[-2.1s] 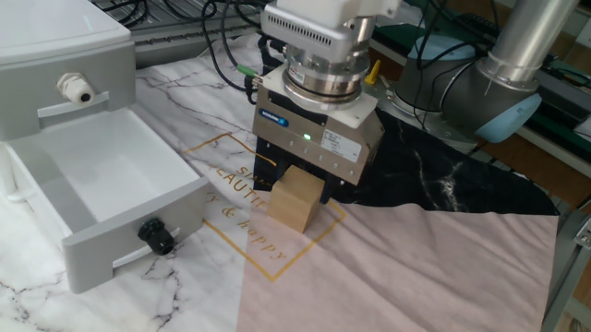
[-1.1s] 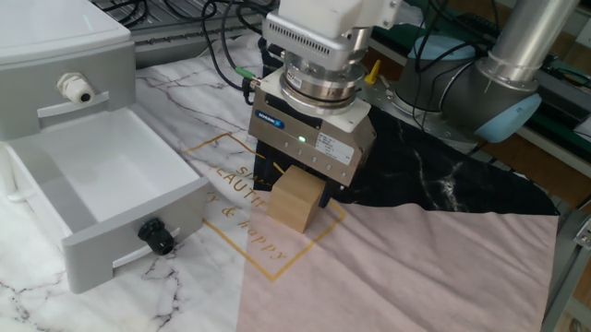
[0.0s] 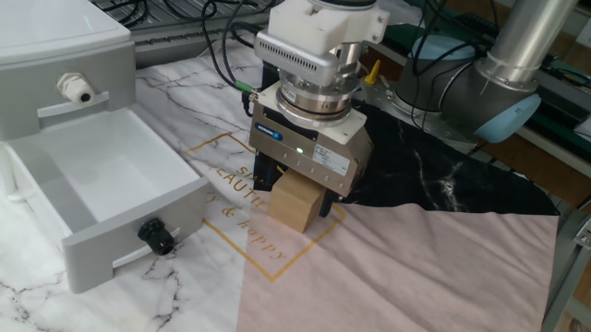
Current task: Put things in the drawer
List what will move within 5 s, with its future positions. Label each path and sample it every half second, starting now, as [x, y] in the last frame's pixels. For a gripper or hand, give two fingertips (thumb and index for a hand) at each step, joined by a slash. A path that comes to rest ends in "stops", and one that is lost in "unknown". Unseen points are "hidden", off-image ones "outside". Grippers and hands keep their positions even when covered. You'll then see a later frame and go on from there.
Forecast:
gripper: [316, 204]/[276, 182] [301, 198]/[288, 190] [297, 190]/[293, 188] [299, 192]/[289, 186] [300, 193]/[290, 187] [298, 189]/[294, 187] [308, 193]/[296, 185] [305, 188]/[301, 185] [308, 192]/[304, 189] [309, 196]/[297, 188] [308, 197]/[295, 189]

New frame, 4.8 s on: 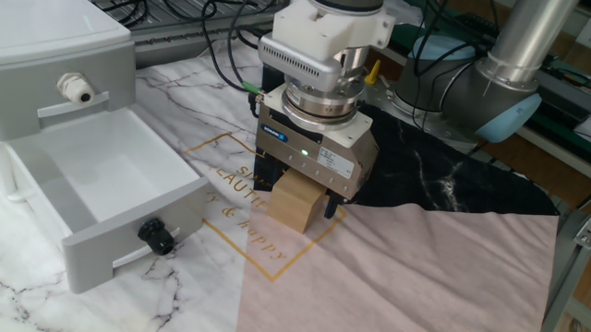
gripper: [308, 196]/[295, 189] [307, 197]/[294, 189] [302, 195]/[296, 191] [309, 200]/[296, 192] [304, 197]/[300, 194] [304, 196]/[299, 193] [309, 200]/[297, 192] [309, 180]/[296, 172] [293, 166]/[288, 163] [281, 149]/[275, 145] [288, 141]/[282, 137]

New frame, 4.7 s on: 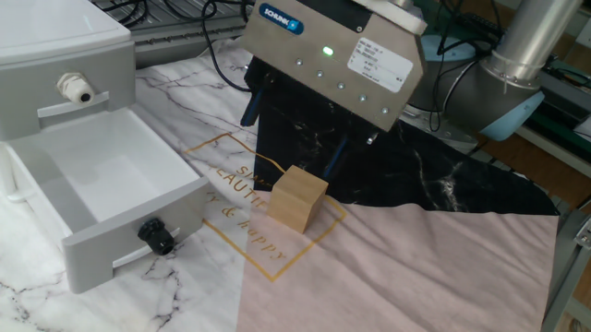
human hand: outside outside outside [76, 241]/[86, 111] [115, 240]/[136, 106] [155, 240]/[186, 101] [152, 257]/[197, 115] [86, 299]/[149, 159] outside outside outside
gripper: [285, 144]/[279, 140] [295, 142]/[288, 138] [288, 140]/[266, 128] [277, 127]/[252, 113] [277, 119]/[250, 105] [272, 116]/[245, 101] [271, 117]/[244, 102] [284, 126]/[258, 112] [312, 136]/[289, 125] [325, 147]/[303, 138] [297, 152]/[291, 149]

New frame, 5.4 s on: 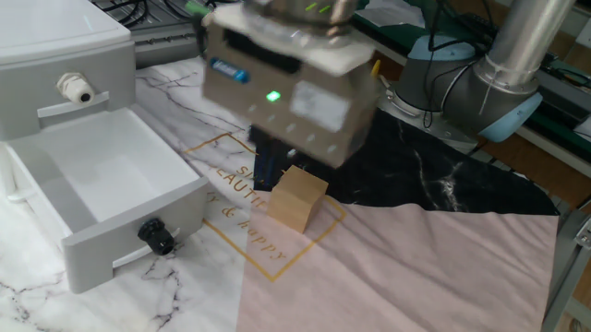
gripper: [272, 172]/[266, 169] [249, 180]/[244, 177] [250, 184]/[236, 175] [265, 188]/[236, 170] [286, 192]/[242, 168] [288, 192]/[260, 174] [283, 188]/[269, 179] [299, 193]/[256, 170] [307, 196]/[251, 166] [317, 192]/[269, 166] [323, 195]/[283, 172]

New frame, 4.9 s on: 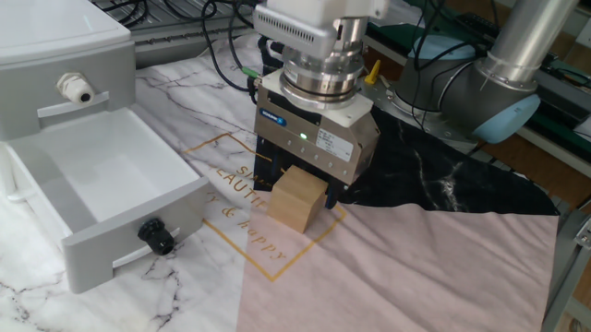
gripper: [322, 195]/[283, 173] [323, 196]/[284, 173] [320, 200]/[281, 177] [318, 202]/[279, 178] [310, 201]/[285, 184] [303, 197]/[290, 189] [299, 194]/[294, 191] [310, 200]/[287, 184] [298, 188]/[285, 179] [284, 165]/[279, 162] [285, 162]/[271, 153]

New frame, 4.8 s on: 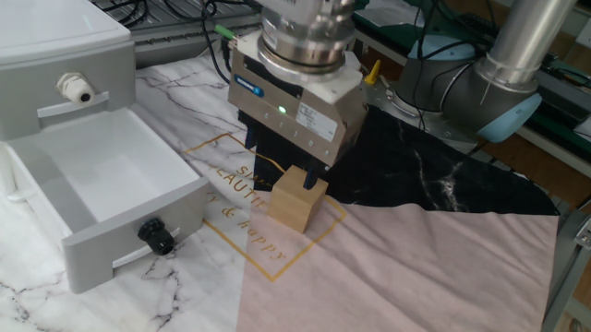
gripper: [286, 162]/[272, 153] [282, 160]/[266, 151] [305, 177]/[223, 140] [242, 166]/[237, 163] [238, 175]/[234, 171] [241, 175]/[237, 172] [243, 177]/[239, 173] [247, 174]/[243, 171] [262, 168]/[257, 165] [281, 162]/[277, 159] [299, 160]/[294, 157]

